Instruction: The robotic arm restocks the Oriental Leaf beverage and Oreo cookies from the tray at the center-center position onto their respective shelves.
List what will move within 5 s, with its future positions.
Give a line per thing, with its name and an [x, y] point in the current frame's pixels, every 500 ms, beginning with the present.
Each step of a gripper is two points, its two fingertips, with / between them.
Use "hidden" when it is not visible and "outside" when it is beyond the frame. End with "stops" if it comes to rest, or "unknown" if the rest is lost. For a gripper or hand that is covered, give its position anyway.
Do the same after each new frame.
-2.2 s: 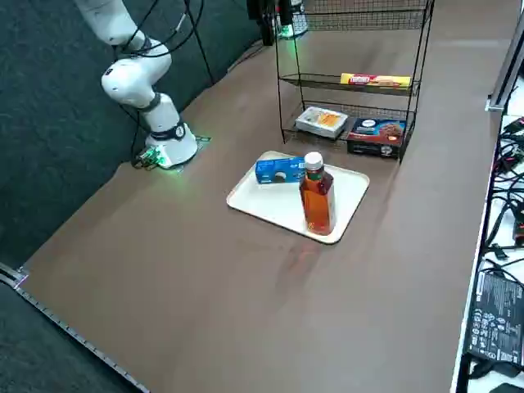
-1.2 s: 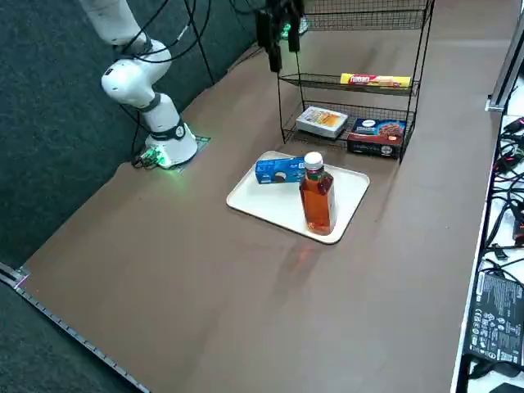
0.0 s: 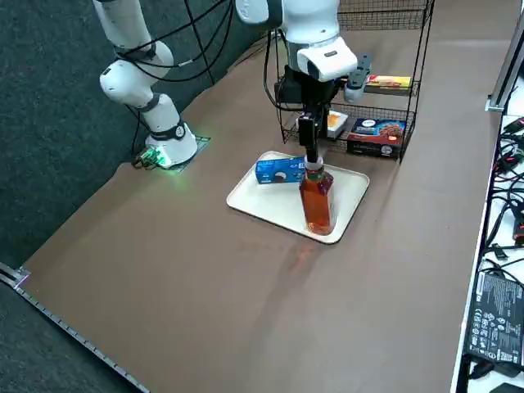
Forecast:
amber tea bottle with white cap: [317, 195] [317, 195] [317, 195] [317, 195] [317, 195] [319, 188] [321, 173] [321, 121] [317, 90] [313, 60] [311, 46]
gripper: [311, 159]/[321, 136] [310, 169]/[320, 146] [310, 175]/[322, 151] [311, 182]/[322, 158] [311, 184]/[322, 163] [311, 183]/[320, 168] [315, 160]/[325, 145] [311, 99]/[321, 82] [311, 61]/[319, 40] [304, 47]/[310, 25] [299, 42]/[305, 20]

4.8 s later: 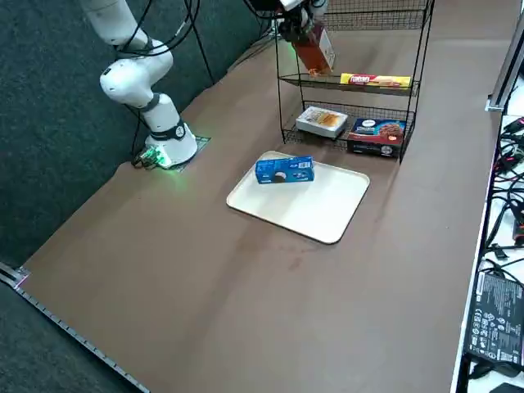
amber tea bottle with white cap: [311, 44] [312, 48] [312, 52] [315, 57] [317, 60] [319, 62] [320, 63] [320, 64] stops
gripper: [301, 43]/[307, 21] [298, 47]/[304, 25] [301, 53]/[307, 32] [305, 59]/[311, 39] [307, 60]/[313, 41] [309, 62]/[315, 43] [310, 63]/[316, 44] [309, 64]/[318, 37] [308, 64]/[317, 33] [306, 72]/[315, 40] [303, 73]/[312, 40]

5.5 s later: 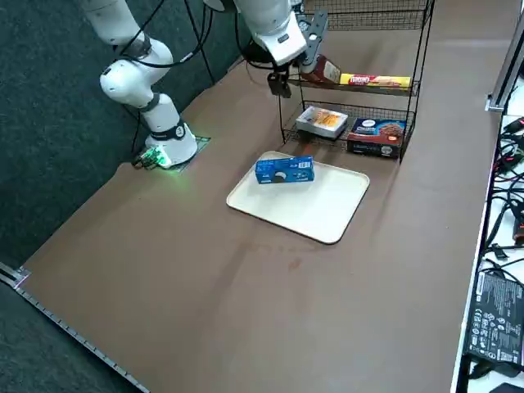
blue Oreo cookie box: [284, 170] [284, 170] [284, 170] [284, 170] [284, 170] [284, 170] [284, 170] [283, 171] [283, 172] [282, 167] [282, 156]
gripper: [289, 94]/[298, 63] [269, 129]/[280, 103] [275, 154]/[285, 130] [289, 159]/[295, 137] [291, 169]/[294, 148] [289, 177]/[292, 156] [289, 181]/[291, 161] [286, 182]/[289, 164] stops

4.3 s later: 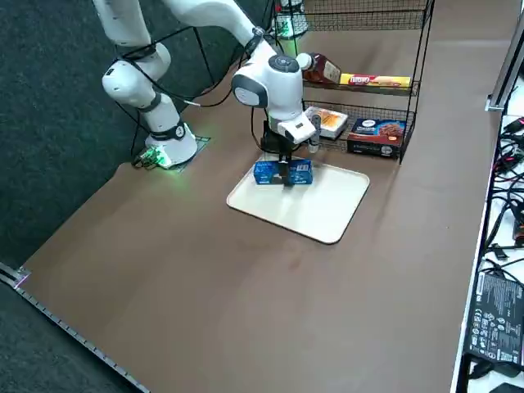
blue Oreo cookie box: [282, 172] [282, 161] [282, 151] [284, 134] [295, 87] [306, 41] [314, 2] hidden hidden hidden hidden
gripper: [286, 183]/[288, 166] [286, 181]/[288, 168] [286, 176]/[288, 164] [285, 144]/[288, 131] [296, 97]/[300, 82] [303, 48]/[309, 31] [315, 8]/outside outside outside outside [334, 6]/outside

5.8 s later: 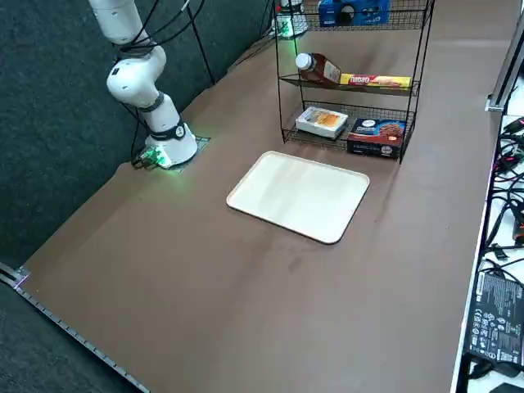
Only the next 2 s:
gripper: [335, 3]/outside [328, 7]/outside [308, 22]/[324, 5] [292, 36]/[312, 18] [271, 49]/[292, 31]

